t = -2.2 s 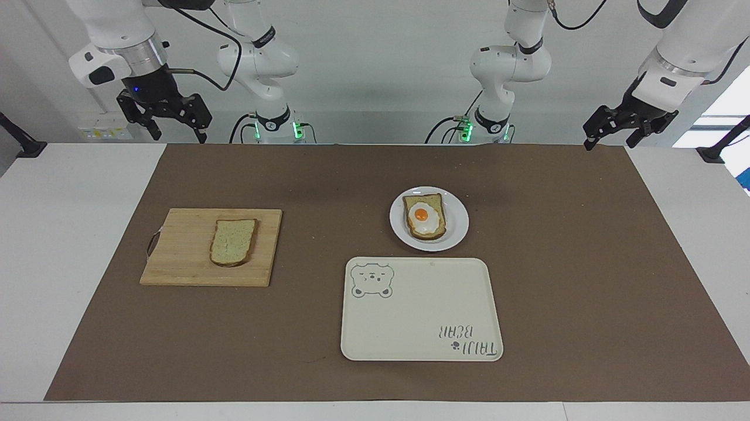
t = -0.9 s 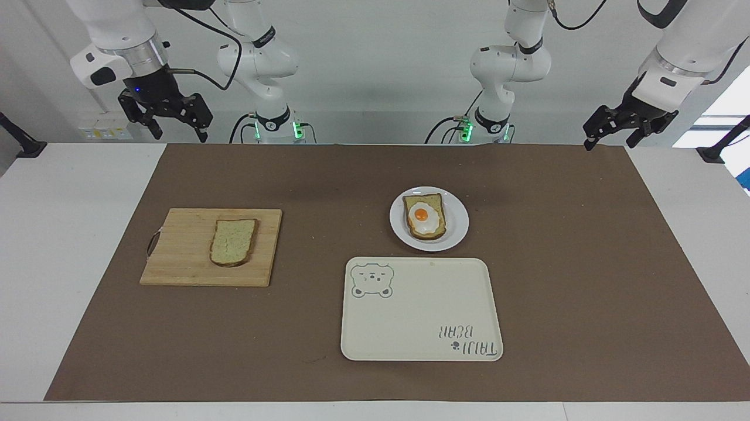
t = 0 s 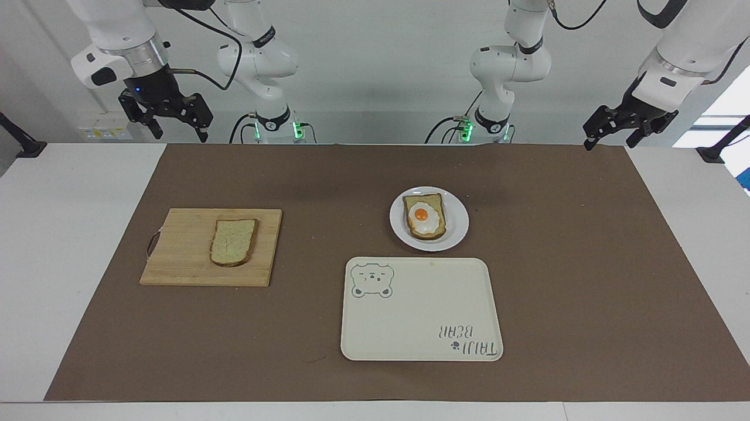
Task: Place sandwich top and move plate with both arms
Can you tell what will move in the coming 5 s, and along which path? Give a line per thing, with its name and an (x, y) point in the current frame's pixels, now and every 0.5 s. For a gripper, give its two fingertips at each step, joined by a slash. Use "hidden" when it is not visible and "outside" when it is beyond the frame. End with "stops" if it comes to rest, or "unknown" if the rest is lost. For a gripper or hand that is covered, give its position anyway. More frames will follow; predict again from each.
robot's right gripper: (161, 136)/(203, 139) (161, 136)/(203, 139) (160, 136)/(202, 139) (159, 136)/(201, 139) (157, 136)/(199, 139) (149, 145)/(192, 148) (153, 189)/(195, 190) (168, 246)/(207, 246) (180, 253)/(215, 247) (190, 253)/(222, 247) (197, 252)/(223, 247)

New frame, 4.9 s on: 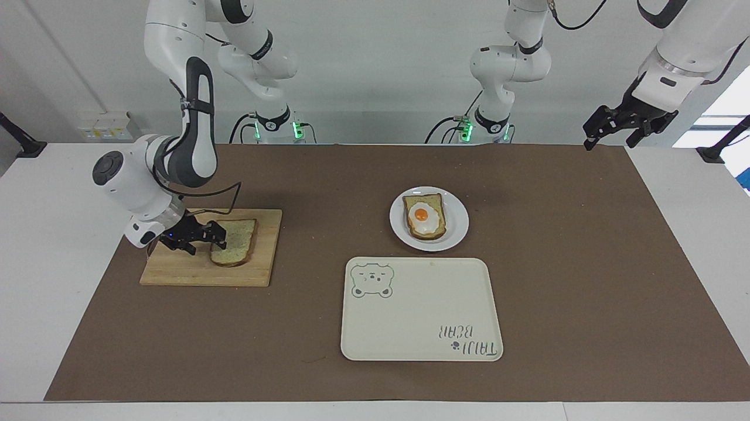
plain bread slice: (233, 242) (233, 242) (233, 242) (234, 244) (234, 239) (236, 226) (259, 212) (307, 205) (358, 204) (403, 200) (421, 206)
robot's right gripper: (195, 252)/(223, 247) (205, 252)/(221, 249) (214, 252)/(217, 251) (214, 252)/(216, 252) (214, 248)/(216, 247) (214, 232)/(216, 231) (238, 219)/(240, 218) (287, 212)/(289, 212) (340, 211)/(342, 211) (383, 205)/(385, 204) (407, 210)/(409, 210)

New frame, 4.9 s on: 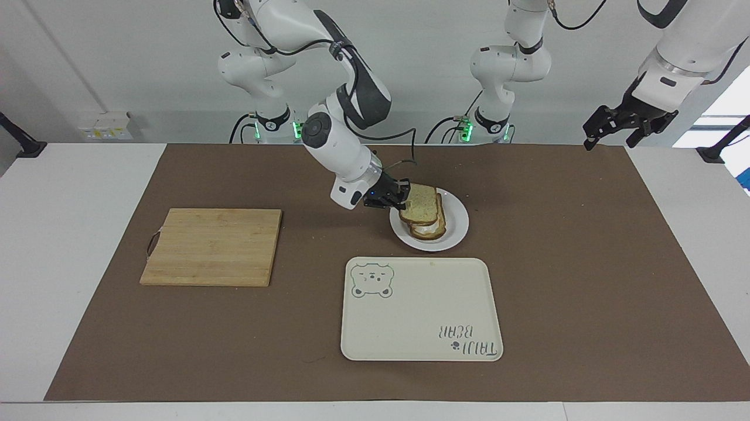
plain bread slice: (420, 205) (425, 210) (431, 212) stops
robot's left gripper: (590, 147)/(629, 144) (590, 147)/(629, 144) (590, 147)/(629, 144) (590, 147)/(629, 144) (590, 147)/(629, 144) (590, 147)/(629, 144) (588, 147)/(627, 144) (565, 174)/(597, 174) (528, 191)/(553, 197) (488, 203)/(507, 210) (458, 203)/(475, 212)
robot's right gripper: (400, 208)/(402, 208) (411, 214)/(413, 213) (413, 218)/(415, 217) (406, 222)/(423, 216) (366, 243)/(397, 233) (317, 246)/(351, 236) (267, 224)/(303, 218) (230, 197)/(266, 194) (206, 181)/(245, 180) (182, 173)/(222, 174) (162, 151)/(205, 153)

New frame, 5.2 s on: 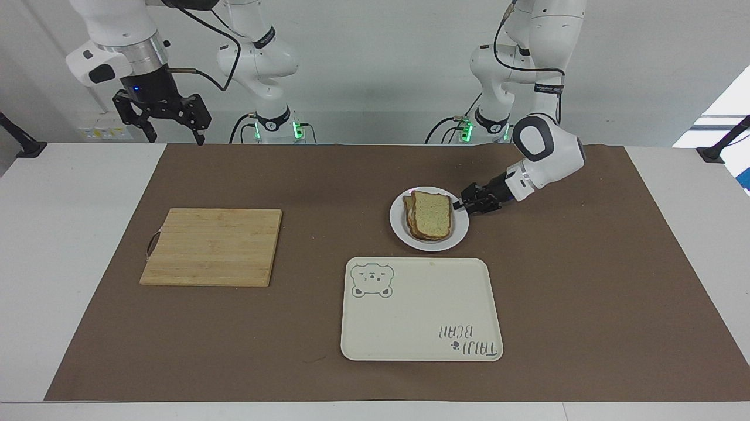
plain bread slice: (431, 215) (431, 214) (438, 217) (442, 237) (443, 265) (433, 293) (431, 301) stops
white round plate: (429, 219) (428, 218) (434, 220) (438, 240) (438, 268) (429, 295) (427, 303) stops
toast with fried egg: (424, 216) (424, 216) (430, 219) (433, 237) (433, 264) (424, 293) (422, 300) stops
robot's left gripper: (455, 208)/(465, 214) (454, 215)/(455, 216) (461, 217)/(462, 218) (475, 226)/(476, 227) (473, 255)/(474, 256) (459, 283)/(460, 283) (458, 289)/(465, 291) (483, 273)/(504, 274) (551, 235)/(584, 234) (580, 184)/(619, 185) (588, 161)/(629, 162)
robot's right gripper: (155, 140)/(200, 143) (155, 129)/(200, 131) (148, 127)/(193, 128) (151, 128)/(196, 129) (152, 129)/(197, 130) (154, 129)/(198, 130) (155, 130)/(199, 130) (162, 130)/(207, 130) stops

